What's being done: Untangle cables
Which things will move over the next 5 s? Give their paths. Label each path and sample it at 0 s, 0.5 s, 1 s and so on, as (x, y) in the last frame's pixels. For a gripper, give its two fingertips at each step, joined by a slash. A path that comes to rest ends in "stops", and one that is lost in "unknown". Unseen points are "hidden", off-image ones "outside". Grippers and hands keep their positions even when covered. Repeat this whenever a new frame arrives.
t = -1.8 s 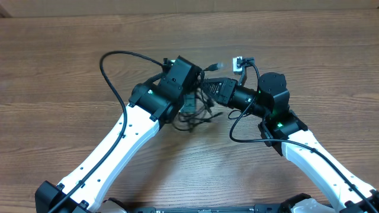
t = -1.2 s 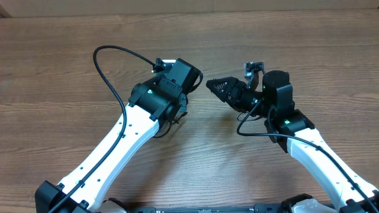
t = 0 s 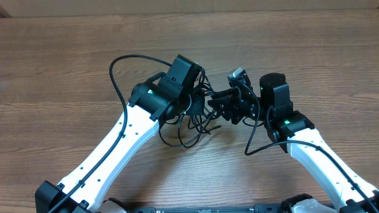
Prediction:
tangled black cables: (196, 115) (199, 113) (199, 111) (199, 112) (179, 114) (159, 117) (175, 114) (191, 111) (197, 112) stops
robot's left gripper: (197, 102)/(197, 102) (203, 101)/(203, 101) (206, 100)/(206, 100) (184, 97)/(184, 97) (158, 97)/(159, 97) (151, 95)/(151, 95) (179, 97)/(179, 97) (196, 96)/(196, 96) (200, 96)/(200, 96) (181, 99)/(181, 99) (172, 99)/(172, 99)
robot's right gripper: (210, 102)/(216, 96) (213, 100)/(217, 97) (215, 99)/(215, 99) (207, 101)/(207, 101) (209, 102)/(209, 102) (211, 105)/(215, 100) (210, 117)/(222, 103) (210, 118)/(219, 107) (214, 113)/(215, 111) (213, 112)/(214, 112) (209, 101)/(210, 101)

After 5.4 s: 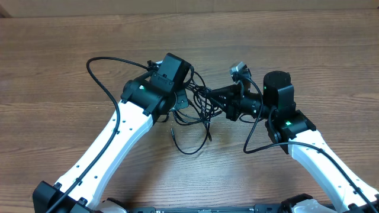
tangled black cables: (197, 109) (195, 105) (195, 105) (194, 104) (191, 105) (184, 105) (177, 103) (178, 103) (190, 106) (191, 110) (187, 115)
robot's left gripper: (171, 98)/(173, 98) (165, 102)/(195, 94) (150, 97)/(180, 88) (148, 99)/(178, 93) (137, 103)/(166, 106) (122, 103)/(141, 104) (93, 109)/(122, 101) (91, 106)/(123, 97) (116, 92)/(148, 95) (132, 87)/(161, 96) (147, 85)/(173, 98)
robot's right gripper: (208, 94)/(208, 94) (208, 91)/(208, 91) (208, 92)/(208, 92) (208, 91)/(208, 91) (207, 90)/(207, 90) (204, 93)/(204, 93) (204, 94)/(204, 93) (204, 93)/(204, 93) (206, 93)/(206, 93) (205, 94)/(205, 94) (201, 100)/(201, 100)

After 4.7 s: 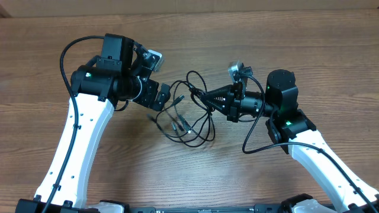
tangled black cables: (189, 112) (186, 118) (189, 120) (191, 123) (193, 122) (198, 114) (201, 106) (207, 99) (210, 100) (211, 101) (214, 99)
robot's left gripper: (141, 85)/(169, 96) (150, 84)/(176, 97) (134, 79)/(163, 91) (103, 84)/(136, 86) (132, 80)/(155, 91) (154, 86)/(173, 90) (175, 90)/(187, 88) (173, 96)/(198, 76) (185, 88)/(209, 71) (202, 85)/(219, 80) (203, 83)/(222, 79)
robot's right gripper: (203, 97)/(203, 97) (201, 101)/(201, 101) (201, 103)/(201, 102) (201, 103)/(201, 103) (201, 101)/(201, 101) (206, 87)/(206, 87) (211, 77)/(211, 77) (221, 67)/(221, 67) (222, 66)/(223, 66) (219, 70)/(219, 70) (221, 66)/(221, 66)

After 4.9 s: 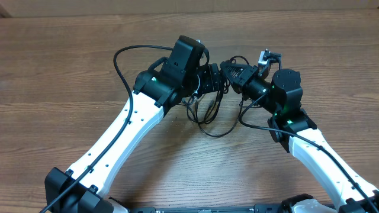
tangled black cables: (216, 99) (209, 95) (203, 92) (197, 88) (206, 86) (207, 90) (216, 95) (219, 98) (216, 98) (214, 97) (203, 97)
robot's left gripper: (203, 83)/(222, 78) (207, 88)/(217, 87) (193, 93)/(201, 92) (174, 93)/(177, 93) (195, 86)/(196, 86) (200, 84)/(202, 85) (197, 82)/(214, 88) (201, 81)/(220, 89) (208, 79)/(225, 86) (206, 90)/(210, 91) (182, 98)/(182, 98)
robot's right gripper: (221, 66)/(221, 66) (217, 65)/(217, 65) (213, 67)/(213, 67) (210, 70)/(210, 70) (212, 70)/(212, 70) (212, 70)/(212, 70) (211, 72)/(211, 72) (212, 71)/(212, 71) (215, 67)/(215, 67) (211, 70)/(211, 70) (209, 72)/(209, 72)

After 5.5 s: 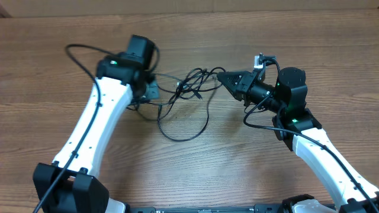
tangled black cables: (181, 98) (177, 100) (172, 103) (173, 103) (177, 103) (182, 104) (184, 103) (183, 103) (181, 102) stops
robot's left gripper: (142, 96)/(143, 96) (133, 96)/(133, 96) (133, 96)/(133, 96) (151, 90)/(151, 90) (164, 89)/(164, 89) (188, 95)/(188, 95) (182, 98)/(198, 98) (149, 96)/(179, 92) (128, 96)/(157, 84) stops
robot's right gripper: (219, 76)/(219, 76) (222, 82)/(222, 83) (219, 74)/(228, 88) (201, 87)/(209, 96) (196, 89)/(206, 100) (192, 86)/(204, 98) (196, 85)/(208, 98) (197, 85)/(209, 98) (193, 86)/(206, 95) (189, 85)/(202, 90) (189, 79)/(202, 82)

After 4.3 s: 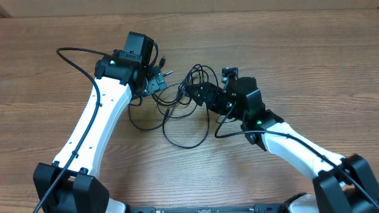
tangled black cables: (179, 102) (179, 101) (179, 101) (179, 100) (178, 100) (178, 99) (177, 101) (176, 103) (174, 103) (173, 104) (166, 111)
robot's right gripper: (188, 89)/(201, 95) (189, 79)/(202, 82) (186, 80)/(200, 83) (182, 83)/(196, 86) (176, 89)/(191, 92) (176, 94)/(187, 95) (175, 99)/(185, 100) (168, 108)/(175, 108) (164, 99)/(174, 97) (175, 96)/(190, 94) (169, 106)/(179, 104)

